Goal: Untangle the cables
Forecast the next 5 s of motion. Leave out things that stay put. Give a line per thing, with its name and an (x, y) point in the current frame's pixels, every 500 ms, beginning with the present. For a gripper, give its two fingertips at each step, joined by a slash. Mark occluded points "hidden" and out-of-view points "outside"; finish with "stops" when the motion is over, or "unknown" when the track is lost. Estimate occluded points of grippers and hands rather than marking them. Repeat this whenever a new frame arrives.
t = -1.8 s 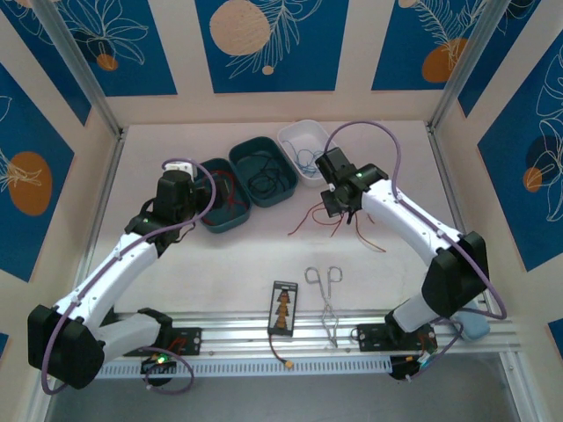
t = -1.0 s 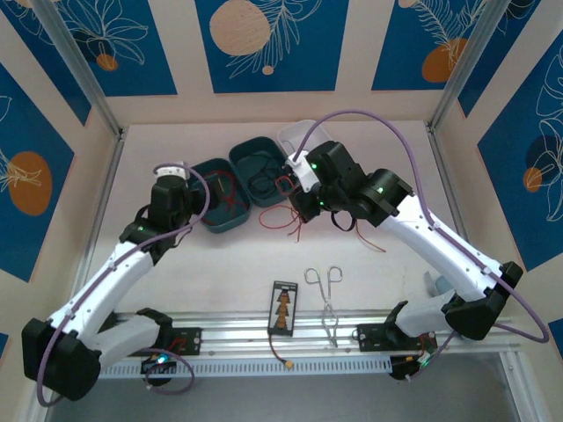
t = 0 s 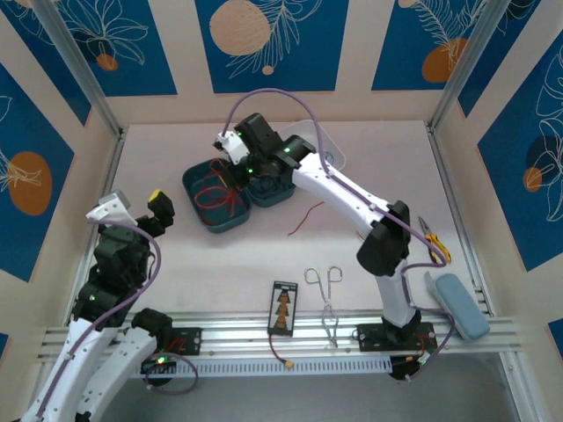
arched red cable: (339, 220) (339, 220) (339, 220) (339, 220) (339, 220) (339, 220) (339, 220) (339, 220) (339, 220) (337, 222) (334, 209)
robot's left gripper: (122, 207)/(157, 192) (123, 208)/(158, 193) (124, 208)/(159, 193) (128, 206)/(163, 192) (133, 204)/(168, 191) (148, 201)/(182, 190) (168, 198)/(201, 191) (177, 197)/(209, 192) stops
robot's right gripper: (225, 179)/(225, 179) (228, 184)/(229, 184) (231, 189)/(231, 189) (224, 195)/(235, 185) (227, 195)/(243, 185) (284, 201)/(302, 196) (357, 212)/(373, 215) (361, 229)/(373, 232) (353, 234)/(365, 236) (357, 238)/(359, 238) (354, 220)/(354, 220)

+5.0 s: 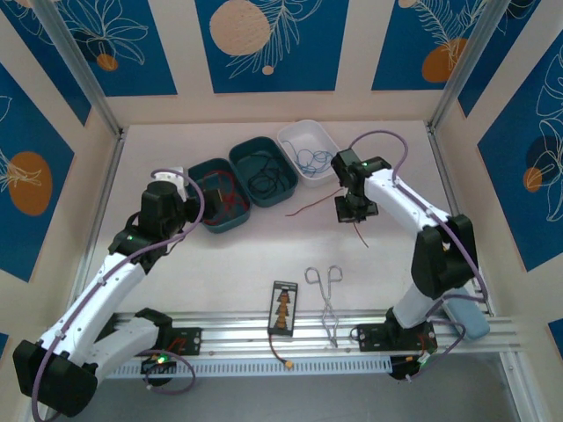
arched red cable: (334, 209) (348, 200) (311, 185) (282, 182) (258, 177) (237, 172) (220, 181) (220, 188) (220, 193) stops
robot's left gripper: (180, 196)/(213, 192) (197, 187)/(227, 189) (226, 191)/(249, 198) (240, 211)/(254, 217) (246, 211)/(248, 212) (235, 210)/(235, 210) (222, 209)/(222, 209) (219, 210)/(223, 209) (209, 202)/(224, 198) (192, 195)/(216, 188) (159, 196)/(191, 188)
robot's right gripper: (354, 220)/(354, 220) (358, 204)/(359, 204) (328, 192)/(328, 192) (291, 187)/(291, 187) (272, 184)/(272, 184) (249, 180)/(250, 180) (225, 175)/(225, 175) (229, 183)/(229, 183) (228, 185)/(234, 183) (229, 185)/(233, 184) (238, 191)/(250, 187)

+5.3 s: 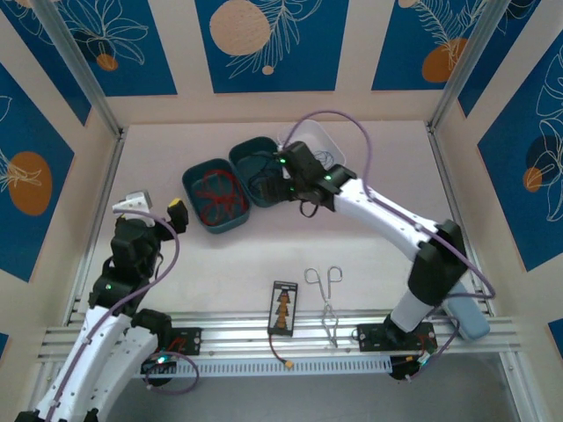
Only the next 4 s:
robot's left gripper: (140, 209)/(175, 201) (145, 225)/(179, 218) (147, 218)/(181, 215) (162, 212)/(192, 213) (167, 206)/(195, 210) (167, 204)/(195, 207) (171, 198)/(199, 201) stops
robot's right gripper: (270, 189)/(295, 184) (339, 200)/(371, 204) (369, 197)/(398, 209) (365, 207)/(396, 211) (360, 201)/(391, 202) (357, 200)/(387, 198) (358, 199)/(388, 199) (360, 194)/(389, 195) (353, 198)/(379, 195)

